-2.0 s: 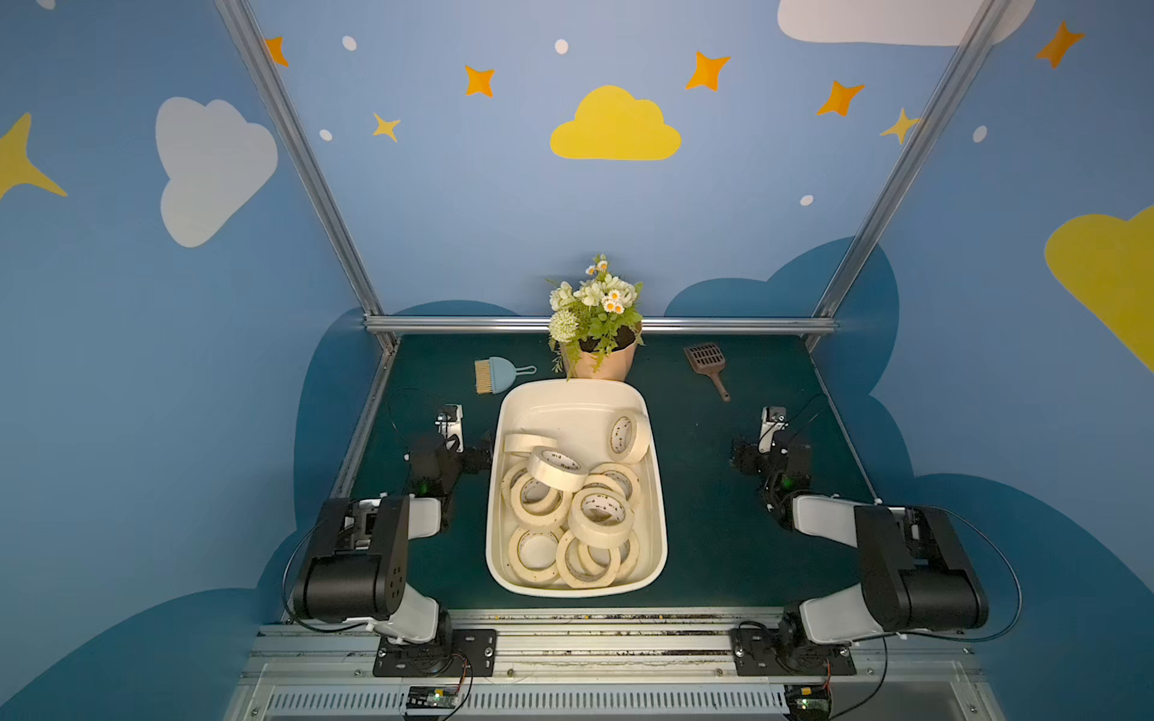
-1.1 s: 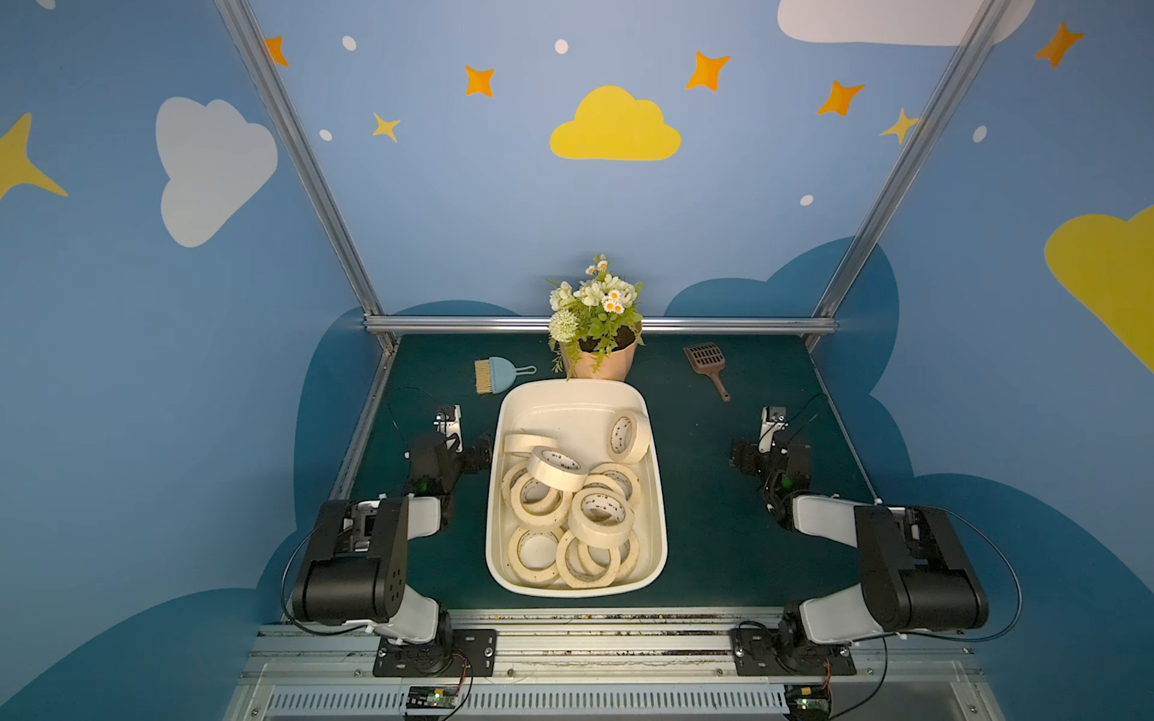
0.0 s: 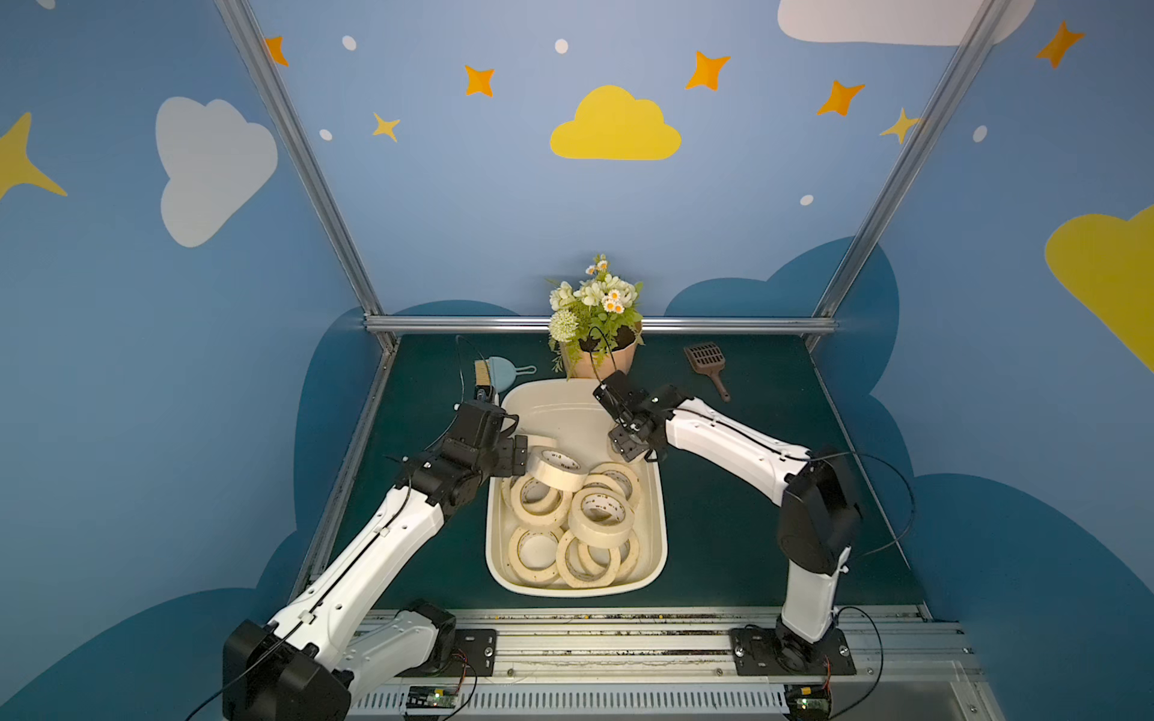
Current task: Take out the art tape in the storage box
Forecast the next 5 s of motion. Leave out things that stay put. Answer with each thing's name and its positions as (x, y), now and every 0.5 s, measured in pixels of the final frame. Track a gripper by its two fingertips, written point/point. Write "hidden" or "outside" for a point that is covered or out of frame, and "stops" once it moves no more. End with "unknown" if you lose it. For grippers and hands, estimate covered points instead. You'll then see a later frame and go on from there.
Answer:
cream tape roll: (627, 434) (625, 441) (658, 440) (813, 438) (810, 435) (809, 425) stops
cream tape roll: (557, 469) (557, 469) (557, 469) (557, 469) (557, 469) (557, 469) (557, 470) (560, 468) (574, 454) (591, 451) (668, 436)
robot's left gripper: (470, 443)/(520, 446) (469, 445)/(519, 447) (469, 444)/(519, 446) (487, 443)/(536, 448) (492, 448)/(536, 453) (505, 441)/(548, 448) (530, 452)/(557, 456) (538, 456)/(545, 458) (550, 439)/(559, 442) (564, 436)/(573, 439) (539, 421)/(587, 436)
robot's right gripper: (628, 443)/(656, 424) (631, 423)/(639, 419) (667, 419)/(676, 415) (832, 437)/(843, 441) (830, 434)/(839, 438) (812, 423)/(851, 441) (733, 430)/(776, 435) (679, 460)/(721, 453) (609, 448)/(640, 442) (599, 444)/(611, 443) (644, 433)/(651, 432)

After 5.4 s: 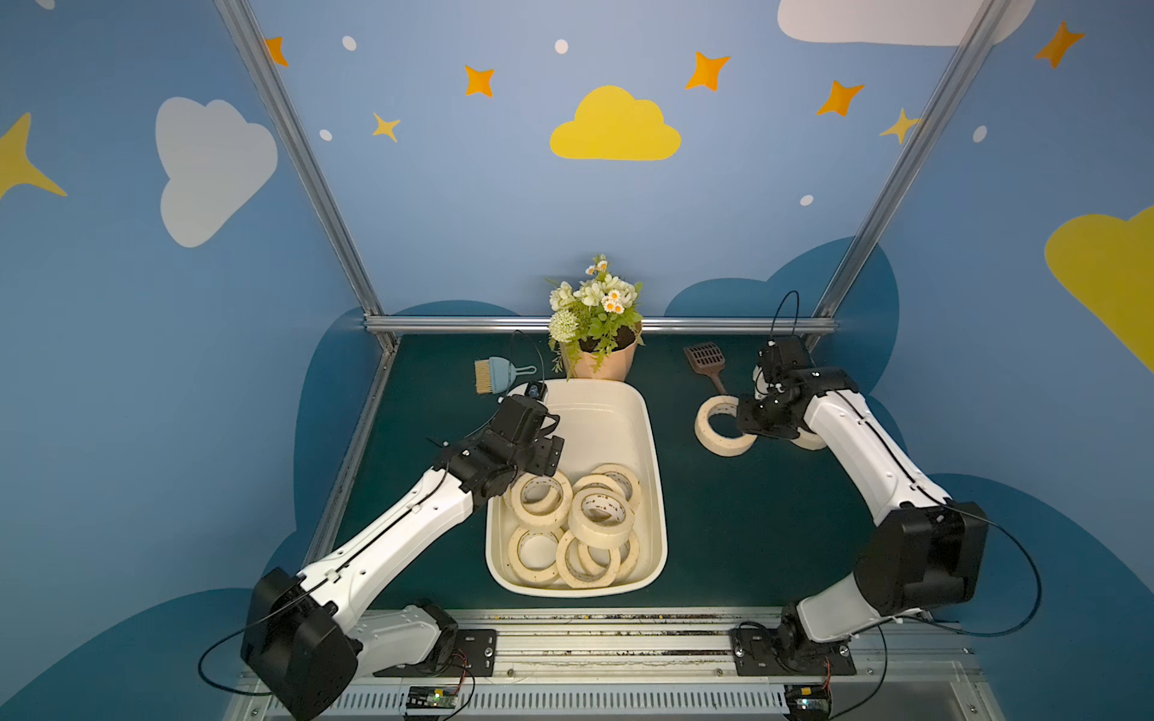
cream tape roll: (725, 425) (739, 442) (756, 425) (757, 425) (757, 425) hidden (757, 425) stops
cream tape roll: (541, 497) (541, 497) (541, 497) (541, 497) (541, 497) (544, 493) (561, 470) (573, 474) (629, 448) (692, 430) (706, 424)
robot's left gripper: (513, 431)/(555, 444) (509, 439)/(548, 452) (506, 442)/(547, 456) (514, 446)/(554, 462) (504, 499)/(537, 506) (518, 492)/(525, 493) (536, 458)/(545, 460) (552, 460)/(561, 463) (536, 438)/(584, 452) (565, 462)/(597, 471) (565, 478)/(595, 486)
robot's right gripper: (742, 427)/(751, 428) (757, 444)/(764, 446) (769, 428)/(785, 434) (735, 422)/(773, 429) (689, 472)/(726, 467) (660, 485)/(689, 476) (598, 455)/(623, 446) (588, 451)/(591, 450) (635, 438)/(640, 437) (729, 416)/(735, 417) (721, 417)/(727, 418)

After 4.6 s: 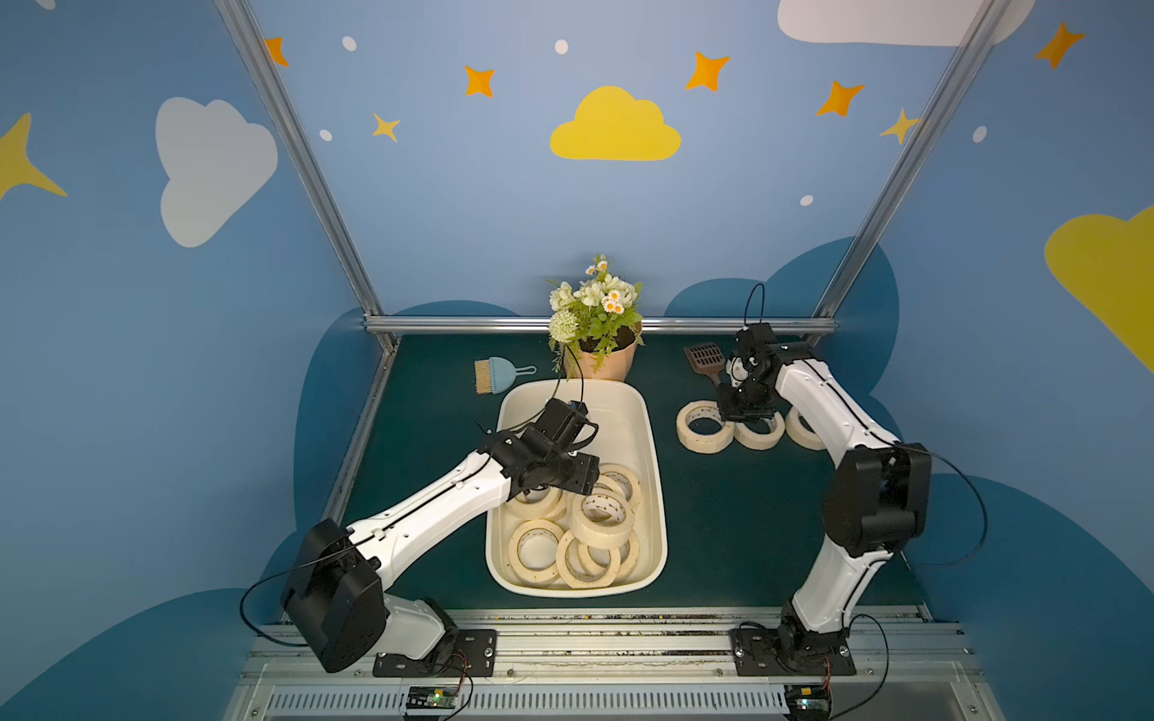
cream tape roll: (600, 517) (600, 517) (600, 517) (599, 516) (597, 476) (606, 467) (611, 469) (660, 452) (779, 469) (817, 486) (830, 473)
robot's left gripper: (567, 467)/(598, 476) (563, 480)/(594, 488) (566, 488)/(595, 495) (581, 502)/(585, 503) (575, 459)/(582, 461) (584, 446)/(591, 450) (583, 440)/(606, 451) (526, 434)/(575, 446) (502, 482)/(546, 486) (503, 492)/(545, 495) (497, 494)/(537, 497)
robot's right gripper: (722, 418)/(728, 419) (724, 416)/(729, 418) (720, 416)/(743, 420) (692, 441)/(717, 440) (645, 460)/(668, 455) (618, 459)/(639, 455) (624, 460)/(631, 458) (674, 448)/(682, 447) (799, 474)/(809, 478) (841, 501)/(849, 507) (849, 478)/(856, 484)

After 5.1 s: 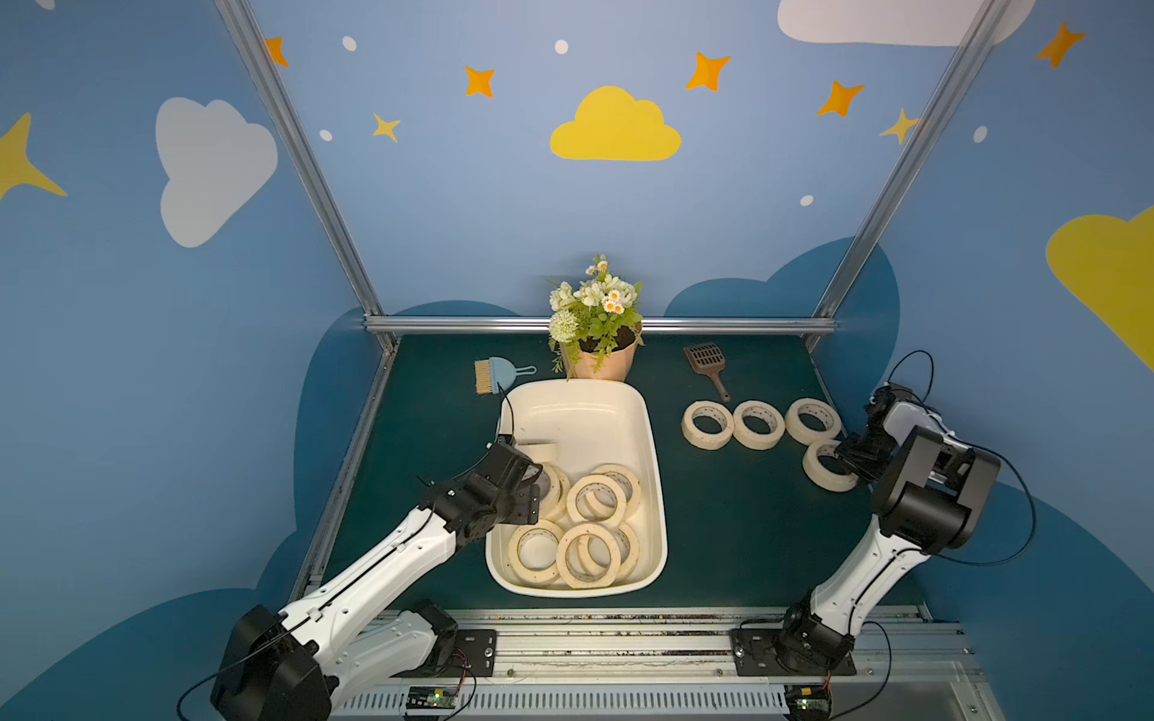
cream tape roll: (534, 488) (534, 488) (534, 488) (536, 487) (565, 479) (588, 475) (615, 463) (671, 460) (765, 488) (762, 481) (770, 474)
robot's left gripper: (494, 497)/(534, 500) (499, 495)/(537, 498) (505, 476)/(539, 481) (511, 478)/(524, 481) (538, 466)/(546, 468) (566, 464)/(573, 467) (556, 454)/(595, 465) (509, 448)/(554, 456) (516, 460)/(556, 471) (513, 458)/(553, 470) (516, 449)/(556, 462)
robot's right gripper: (849, 476)/(858, 482) (811, 450)/(843, 467) (741, 446)/(774, 453) (726, 462)/(758, 465) (648, 466)/(675, 460) (602, 465)/(623, 460) (610, 463)/(617, 462) (715, 445)/(723, 446) (783, 494)/(791, 497) (781, 489)/(789, 493) (774, 473)/(804, 487)

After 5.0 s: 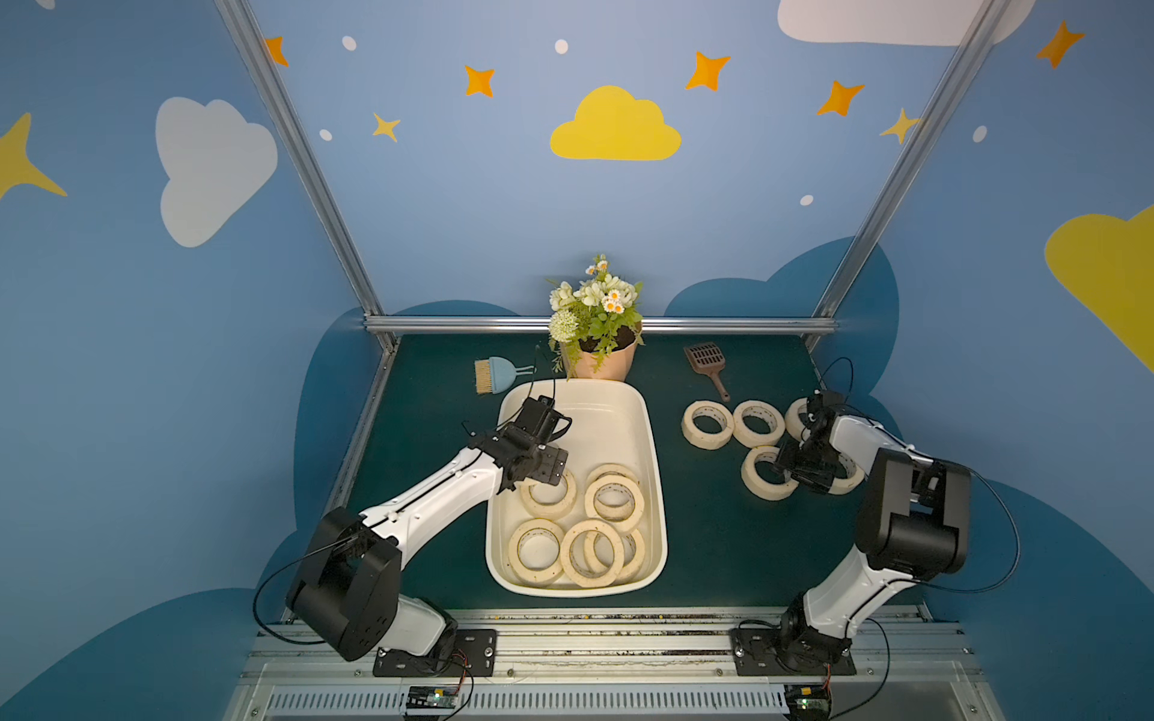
cream tape roll: hidden hidden hidden (548, 436) (568, 439) (590, 432) (596, 431) (640, 420) (678, 444) (693, 486) (708, 480)
robot's left gripper: (515, 449)/(555, 463) (526, 463)/(563, 482) (538, 459)/(551, 467) (539, 438)/(554, 443) (571, 449)/(580, 449) (590, 430)/(596, 430) (596, 429)/(601, 430) (573, 426)/(602, 441) (556, 468)/(595, 488) (562, 488)/(600, 509) (561, 494)/(599, 514)
robot's right gripper: (776, 474)/(804, 487) (756, 447)/(791, 457) (728, 458)/(763, 463) (693, 465)/(725, 468) (652, 437)/(672, 447) (612, 431)/(627, 442) (603, 438)/(607, 440) (633, 430)/(639, 432) (711, 469)/(719, 470) (706, 490)/(714, 490) (728, 481)/(736, 480)

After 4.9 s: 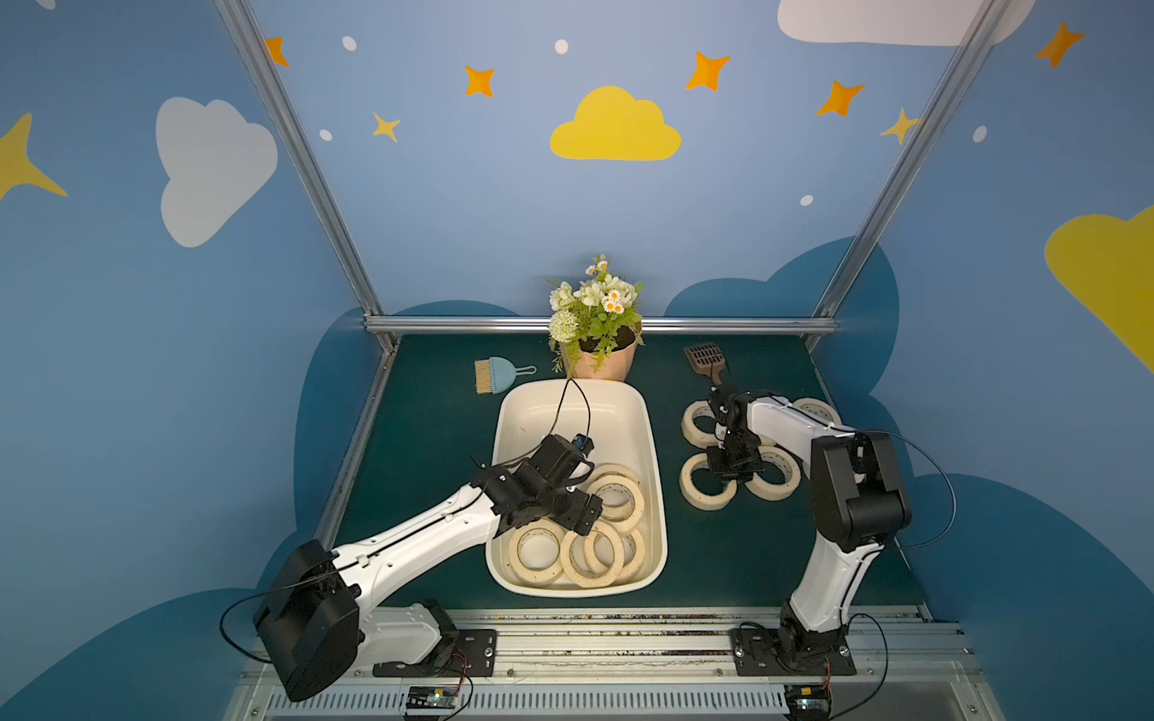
cream tape roll: (591, 553) (591, 553) (591, 553) (593, 546) (591, 494) (602, 490) (615, 474) (677, 428) (670, 426) (652, 427) (654, 427)
robot's left gripper: (562, 492)/(599, 512) (558, 495)/(596, 516) (557, 520)/(591, 541) (574, 535)/(580, 539) (570, 482)/(577, 486) (579, 475)/(586, 479) (568, 462)/(609, 486) (564, 465)/(603, 485) (577, 478)/(611, 493) (561, 478)/(594, 492) (564, 484)/(593, 496)
robot's right gripper: (725, 484)/(733, 484) (706, 467)/(736, 463) (686, 466)/(714, 461) (672, 481)/(697, 473) (622, 482)/(645, 474) (611, 476)/(625, 472) (630, 468)/(637, 466) (717, 417)/(725, 418) (680, 423)/(687, 422) (661, 422)/(668, 421) (669, 421)/(678, 421)

